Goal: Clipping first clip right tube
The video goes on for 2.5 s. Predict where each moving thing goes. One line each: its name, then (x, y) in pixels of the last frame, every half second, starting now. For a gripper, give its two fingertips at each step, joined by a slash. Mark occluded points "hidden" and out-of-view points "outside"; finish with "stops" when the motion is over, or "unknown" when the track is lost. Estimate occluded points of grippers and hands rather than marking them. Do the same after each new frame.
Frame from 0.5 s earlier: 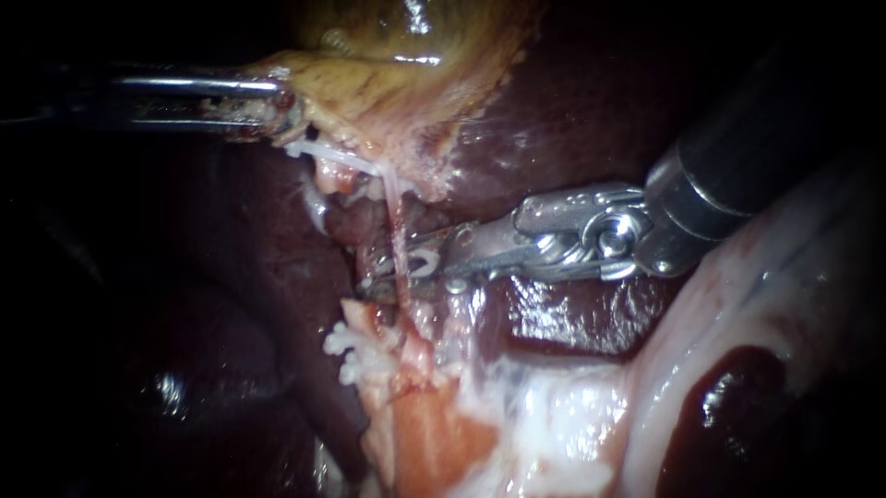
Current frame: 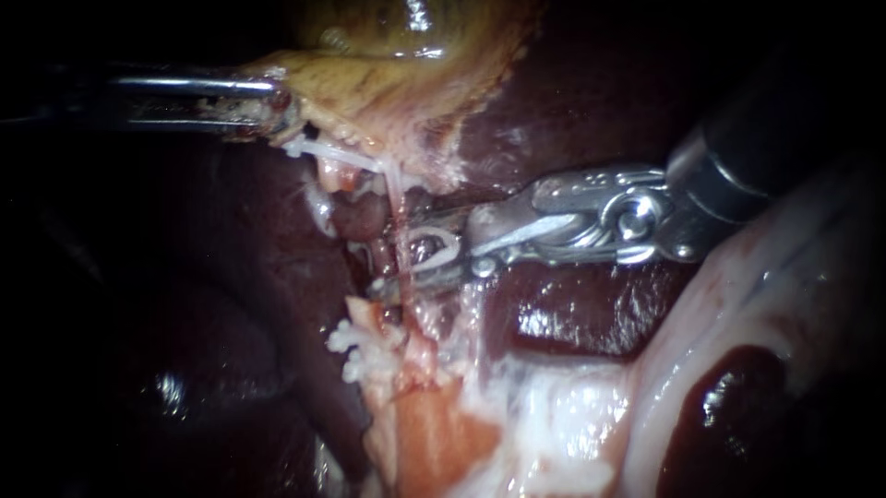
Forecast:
white surgical clip: (425, 253) (447, 273) (450, 303) (401, 353) (403, 386) (417, 412)
right gripper: (378, 238)/(370, 295) (399, 258)/(392, 320) (401, 287)/(397, 356) (349, 334)/(352, 412) (344, 367)/(349, 446) (350, 394)/(359, 474)

